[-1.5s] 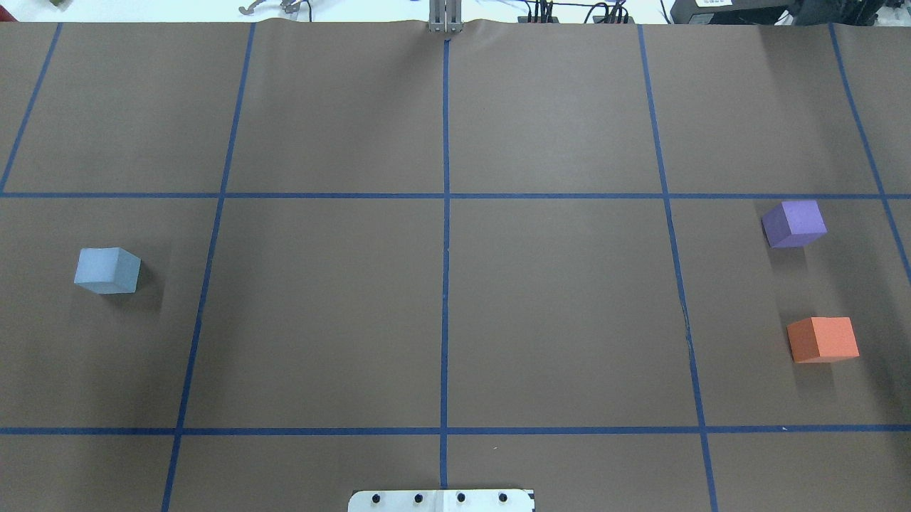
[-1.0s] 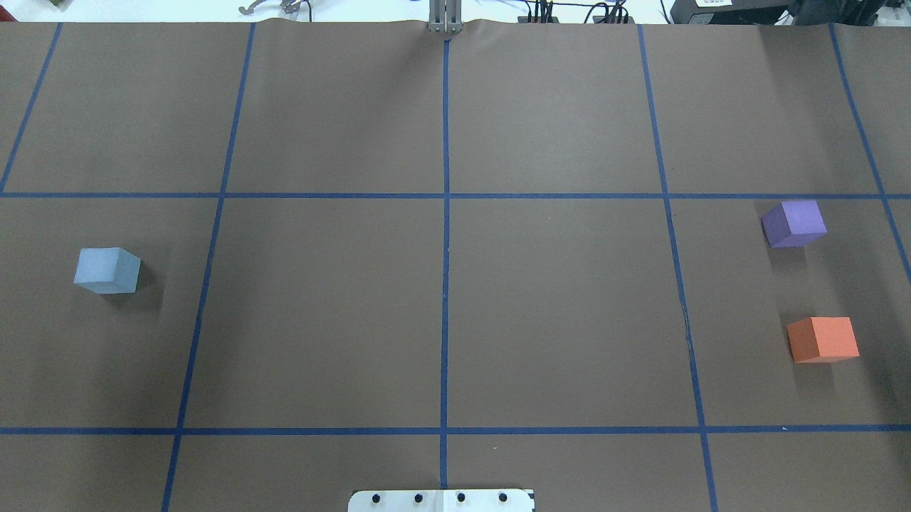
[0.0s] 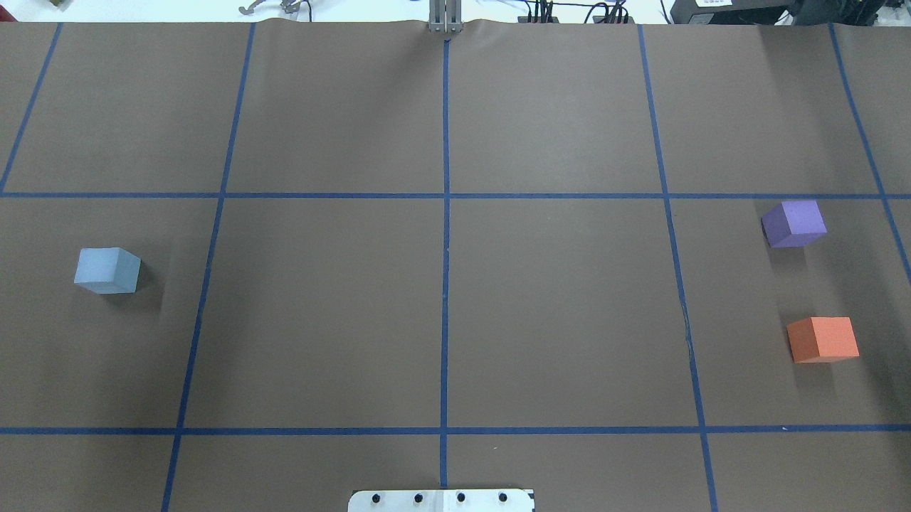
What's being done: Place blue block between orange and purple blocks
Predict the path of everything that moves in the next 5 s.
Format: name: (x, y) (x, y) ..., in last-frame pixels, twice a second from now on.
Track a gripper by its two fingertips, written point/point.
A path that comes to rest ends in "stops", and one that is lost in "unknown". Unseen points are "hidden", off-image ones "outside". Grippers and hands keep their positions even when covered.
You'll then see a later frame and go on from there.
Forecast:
light blue block: (108, 270) (108, 270) (108, 270) (108, 270) (108, 270) (108, 270) (108, 270) (108, 270) (108, 270) (132, 262) (229, 259)
robot's left gripper: outside outside outside (25, 252)/(82, 243) (50, 267)/(107, 262) (72, 257)/(127, 253) (71, 259)/(126, 256) (79, 268)/(133, 265) (91, 275)/(129, 273) (119, 262)/(153, 258) (246, 262)/(280, 258)

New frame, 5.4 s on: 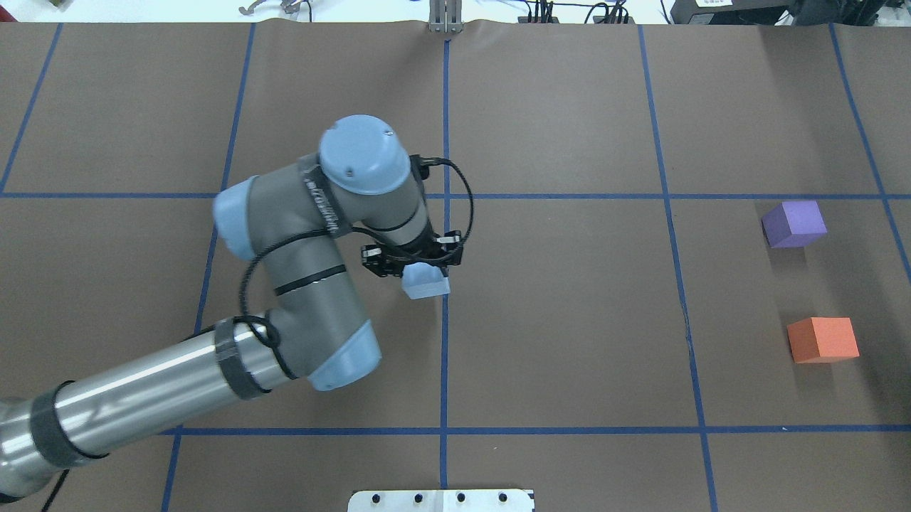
light blue block: (424, 276) (496, 282) (524, 284) stops
robot's left gripper: (404, 277)/(438, 273) (490, 287)/(524, 284) (502, 285)/(543, 282) (493, 250)/(548, 244) (413, 241)/(468, 233) (308, 254)/(363, 247) (249, 263)/(305, 258) stops
robot's right gripper: outside outside outside outside (842, 204)/(886, 200) (652, 216)/(698, 223) (528, 268)/(576, 273) (505, 286)/(555, 290) (503, 285)/(553, 289) (501, 281)/(549, 285) (509, 280)/(543, 282)

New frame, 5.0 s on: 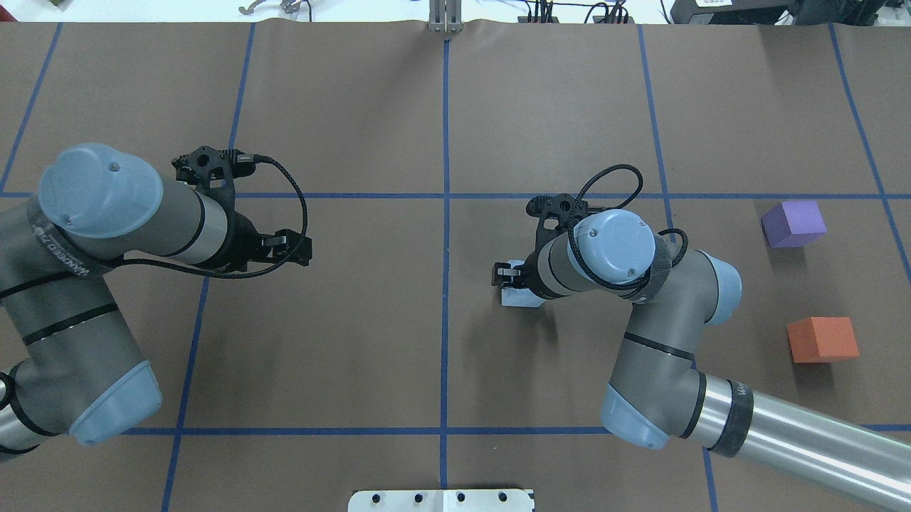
light blue block: (522, 284) (595, 271) (667, 258) (741, 254) (816, 258) (844, 270) (839, 268) (825, 262) (809, 257) (807, 263) (804, 268)
robot's right gripper: (509, 280)/(543, 282) (550, 256)/(585, 259) (643, 254)/(679, 256) (729, 245)/(766, 245) (803, 252)/(839, 251) (825, 265)/(861, 264) (820, 263)/(855, 262) (808, 256)/(842, 255) (793, 253)/(825, 253) (791, 258)/(823, 258) (788, 263)/(820, 263)

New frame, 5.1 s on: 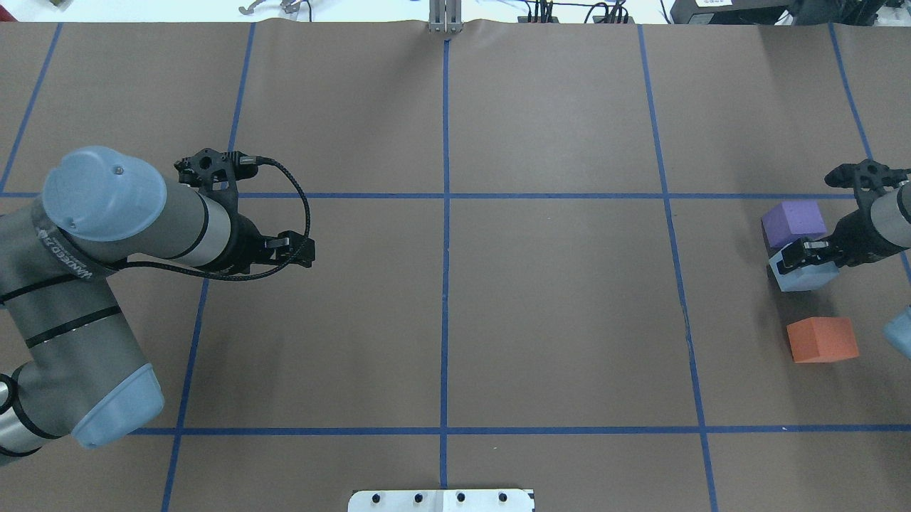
robot's left gripper: (250, 266)/(306, 261) (250, 266)/(306, 261) (251, 266)/(307, 261) (249, 264)/(306, 258) (198, 245)/(257, 241) (25, 205)/(84, 214) outside outside outside stops
robot's right gripper: (787, 264)/(819, 264) (787, 265)/(819, 264) (783, 264)/(830, 263) (783, 260)/(831, 258) (841, 225)/(892, 228) outside outside outside outside outside outside

